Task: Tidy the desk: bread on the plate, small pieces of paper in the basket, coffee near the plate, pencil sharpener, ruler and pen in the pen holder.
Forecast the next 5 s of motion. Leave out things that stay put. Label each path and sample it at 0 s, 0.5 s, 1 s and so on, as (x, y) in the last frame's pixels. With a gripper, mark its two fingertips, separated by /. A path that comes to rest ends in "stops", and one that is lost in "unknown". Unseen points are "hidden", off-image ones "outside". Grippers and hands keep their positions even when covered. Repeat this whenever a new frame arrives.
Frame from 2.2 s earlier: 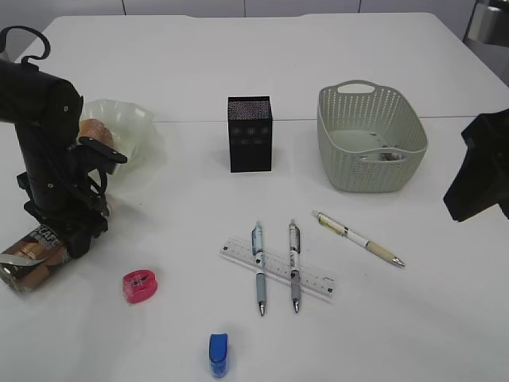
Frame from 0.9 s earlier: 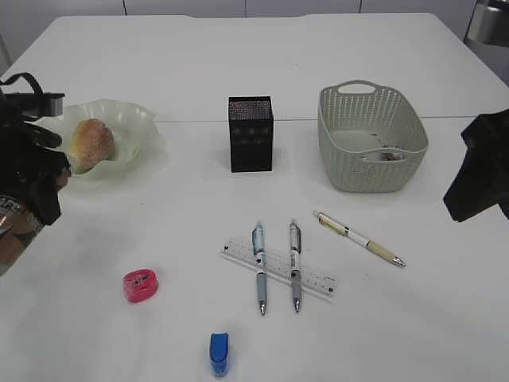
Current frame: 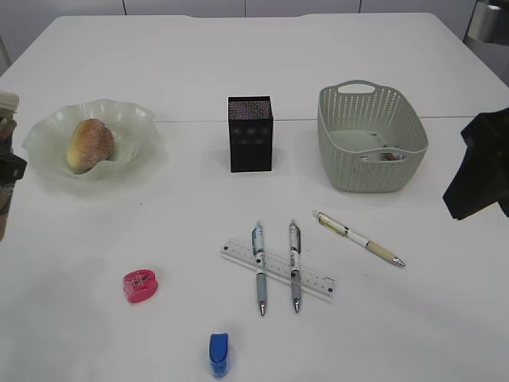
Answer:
brown coffee bottle: (1, 171) (9, 158) (46, 166) (56, 173) (61, 177) stops
robot's left gripper: outside/(14, 170) outside/(17, 127) (38, 150)/(64, 153) (55, 161)/(79, 164) (56, 164)/(81, 167) (51, 161)/(88, 166) (23, 128)/(64, 134) outside/(30, 108) outside outside outside
robot's right gripper: (454, 209)/(497, 207) (456, 209)/(499, 207) (476, 209)/outside (491, 208)/outside (492, 208)/outside (497, 207)/outside (497, 207)/outside (497, 207)/outside (445, 208)/(487, 208) (380, 230)/(425, 234) (349, 272)/(399, 274)

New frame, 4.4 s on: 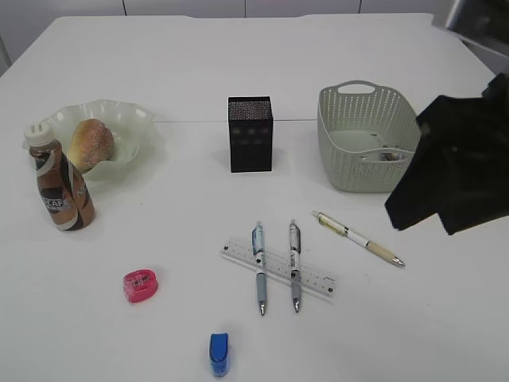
blue pencil sharpener: (219, 354) (219, 354) (219, 354) (219, 354) (219, 354) (219, 354) (219, 354) (219, 354) (219, 354) (223, 345) (228, 333)
robot's right gripper: (396, 216)/(439, 221) (351, 269)/(401, 271) (295, 333)/(349, 331) (243, 313)/(292, 316) (216, 312)/(261, 311) (201, 348)/(244, 339) (202, 360)/(244, 354) (205, 370)/(246, 364) (201, 366)/(242, 360) (212, 364)/(231, 361) (218, 357)/(235, 350)

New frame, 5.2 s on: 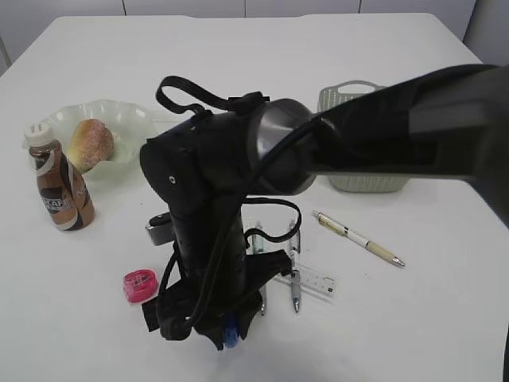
blue pencil sharpener: (230, 329) hidden hidden hidden hidden (228, 33) (236, 61) (251, 68) hidden hidden hidden
robot's right gripper: (219, 340)/(236, 333) (214, 296)/(229, 286) (164, 234)/(179, 221) (201, 58)/(217, 51) (247, 6)/(260, 2) (229, 45)/(241, 41) (237, 73)/(248, 69) (250, 78)/(260, 76) (248, 81)/(258, 78) (247, 89)/(258, 86) (248, 94)/(262, 91)

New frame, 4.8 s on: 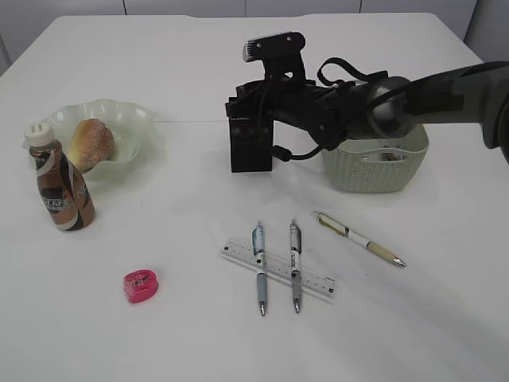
robot's left gripper: outside outside outside outside outside outside outside/(30, 296) (80, 257)/(122, 254) (113, 267)/(152, 257) (111, 288)/(157, 278) (117, 283)/(163, 272)
robot's right gripper: (247, 93)/(260, 89) (255, 67)/(270, 64) (266, 57)/(286, 56) (220, 107)/(255, 105) (232, 122)/(267, 118) (258, 110)/(290, 100) (332, 87)/(363, 82) (378, 78)/(410, 75) (368, 78)/(400, 77) stops

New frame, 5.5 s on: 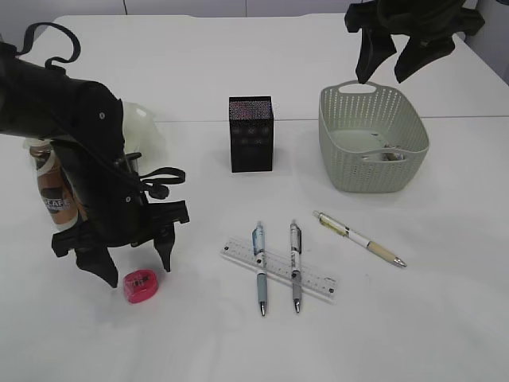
pink pencil sharpener: (140, 286) (140, 286) (140, 286) (140, 286) (140, 286) (140, 286) (142, 255) (151, 216) (179, 148) (218, 56) hidden
robot's left gripper: (118, 281)/(163, 267) (120, 284)/(164, 270) (121, 294)/(165, 279) (121, 294)/(165, 280) (123, 299)/(164, 285) (126, 295)/(154, 288) (129, 261)/(156, 262) (142, 220)/(166, 224) (172, 148)/(194, 152) (211, 51)/(232, 52) (230, 70)/(249, 69)
robot's right gripper: (367, 78)/(398, 77) (365, 78)/(397, 77) (363, 78)/(395, 77) (363, 78)/(395, 77) (363, 78)/(395, 77) (363, 78)/(395, 78) (363, 78)/(395, 78) (363, 78)/(395, 77) (366, 78)/(398, 77) (377, 78)/(409, 75) (389, 77)/(422, 72)

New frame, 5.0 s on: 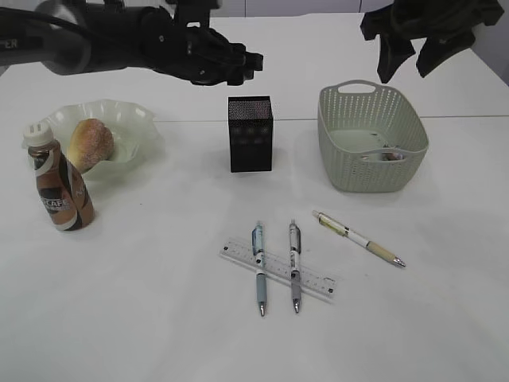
robot's left gripper: (230, 73)/(250, 72) (243, 87)/(262, 87) (245, 89)/(264, 90) (244, 86)/(266, 87) (243, 88)/(267, 89) (241, 101)/(266, 102) (213, 76)/(241, 77) (135, 105)/(166, 112) (120, 49)/(156, 49) outside outside
robot's right gripper: (390, 77)/(422, 72) (390, 77)/(423, 72) (390, 77)/(423, 72) (390, 77)/(423, 72) (390, 77)/(423, 72) (390, 77)/(423, 72) (390, 77)/(423, 72) (388, 42)/(423, 40) (402, 12)/(439, 13) (438, 73)/(477, 71) (434, 71)/(471, 71)

